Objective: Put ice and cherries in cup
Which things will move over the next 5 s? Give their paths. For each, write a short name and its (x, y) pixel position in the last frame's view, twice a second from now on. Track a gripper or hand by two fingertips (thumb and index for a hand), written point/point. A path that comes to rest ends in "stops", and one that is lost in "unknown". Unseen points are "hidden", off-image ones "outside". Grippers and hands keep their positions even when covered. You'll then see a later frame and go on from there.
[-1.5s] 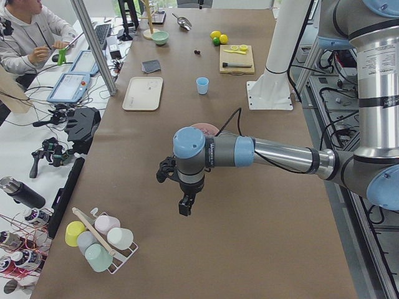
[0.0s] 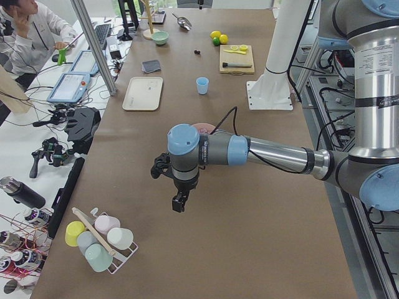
hand on the left: (24, 17)/(16, 9) (23, 18)/(14, 10) (23, 19)/(13, 11) (29, 26)/(22, 20) (42, 39)/(41, 38) (55, 51)/(59, 55) stops
robot's left gripper: (182, 209)/(193, 189) (181, 209)/(192, 189) (178, 192)/(187, 173) (186, 158)/(189, 141) (196, 133)/(195, 117) (202, 131)/(199, 117) (203, 139)/(200, 125) (207, 144)/(204, 130) (208, 145)/(206, 132) (207, 145)/(206, 133) (207, 142)/(206, 137)
robot's right gripper: (201, 9)/(199, 4) (200, 9)/(199, 4) (201, 10)/(200, 5) (203, 11)/(201, 7) (204, 12)/(202, 8) stops

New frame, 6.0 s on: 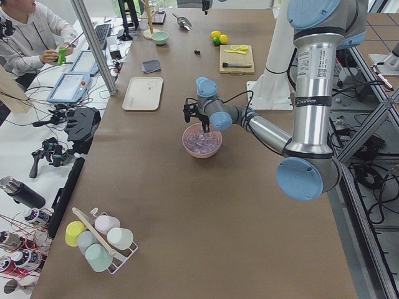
clear ice cube: (206, 132) (207, 113) (207, 95) (208, 80) hidden hidden hidden hidden hidden hidden hidden
robot's left gripper: (205, 132)/(205, 128) (201, 111)/(201, 108) (202, 88)/(202, 84) (207, 80)/(207, 77) (205, 80)/(205, 75) (199, 90)/(199, 79) (200, 113)/(204, 103) (201, 127)/(205, 116) (199, 135)/(203, 125) (201, 142)/(204, 132) (202, 144)/(205, 136)

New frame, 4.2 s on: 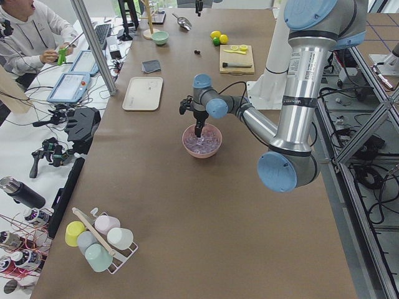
clear ice cube: (201, 143) (201, 143) (201, 143) (201, 141) (202, 136) (203, 123) (205, 104) (207, 85) hidden hidden hidden
robot's left gripper: (199, 137)/(203, 127) (202, 144)/(205, 134) (202, 143)/(204, 136) (202, 143)/(204, 136) (203, 139)/(204, 136) (202, 122)/(203, 118) (204, 93)/(204, 90) (206, 82)/(206, 79) (207, 82)/(206, 79) (206, 87)/(206, 78) (206, 101)/(208, 92)

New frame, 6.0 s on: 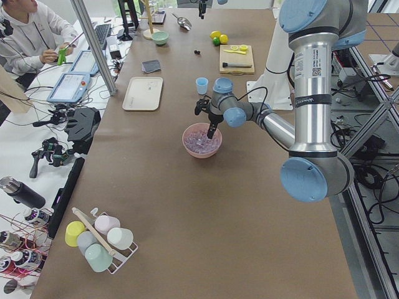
clear ice cube: (209, 141) (209, 141) (209, 141) (209, 141) (209, 141) (209, 141) (209, 141) (209, 137) (206, 127) (204, 117) (203, 98)
robot's left gripper: (210, 138)/(215, 128) (214, 139)/(212, 128) (211, 138)/(206, 129) (208, 140)/(202, 131) (208, 140)/(202, 131) (209, 140)/(204, 132) (210, 141)/(205, 133) (210, 140)/(207, 136) (211, 136)/(208, 133) (207, 121)/(205, 118) (204, 91)/(202, 88)

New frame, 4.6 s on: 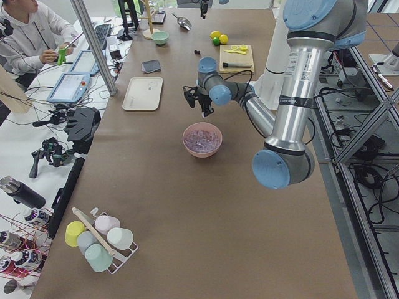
clear ice cube: (204, 115) (202, 95) (202, 81) (203, 81) (204, 80) (204, 80) (203, 80) (203, 81) (203, 81) hidden hidden
robot's left gripper: (206, 116)/(204, 113) (204, 89)/(203, 86) (201, 82)/(200, 79) (203, 80)/(202, 77) (204, 80)/(201, 72) (205, 80)/(200, 70) (204, 81)/(200, 71) (204, 81)/(200, 71) (203, 81)/(199, 71) (202, 79)/(198, 69) (200, 79)/(196, 69)
robot's right gripper: (204, 19)/(202, 17) (203, 19)/(201, 17) (203, 25)/(200, 23) (202, 34)/(200, 31) (202, 42)/(199, 37) (200, 47)/(197, 43) (199, 49)/(198, 45) (199, 50)/(198, 47) (198, 51)/(198, 48) (198, 49)/(198, 49) (196, 48)/(196, 48)

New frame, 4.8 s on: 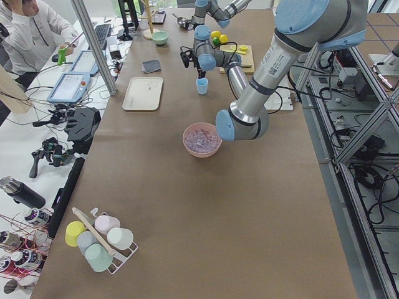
dark red cherry: hidden hidden hidden hidden hidden hidden (190, 45) (194, 53) (196, 60) hidden hidden
hand on the left: outside outside outside outside outside outside outside outside (46, 46)/(48, 49) (50, 49)/(53, 52) (52, 50)/(56, 54)
robot's left gripper: (200, 78)/(196, 68) (200, 80)/(196, 69) (200, 80)/(196, 70) (200, 80)/(196, 70) (200, 80)/(196, 70) (200, 85)/(196, 74) (197, 98)/(194, 86) (197, 124)/(197, 111) (197, 132)/(197, 118) (198, 136)/(198, 122) (197, 137)/(198, 123)
robot's right gripper: (196, 48)/(196, 48) (195, 47)/(195, 47) (195, 48)/(195, 45) (196, 49)/(195, 45) (196, 49)/(196, 48) (194, 47)/(194, 47) (191, 46)/(191, 46) (193, 55)/(193, 55) (197, 63)/(197, 63) (199, 67)/(199, 67) (197, 70)/(197, 70)

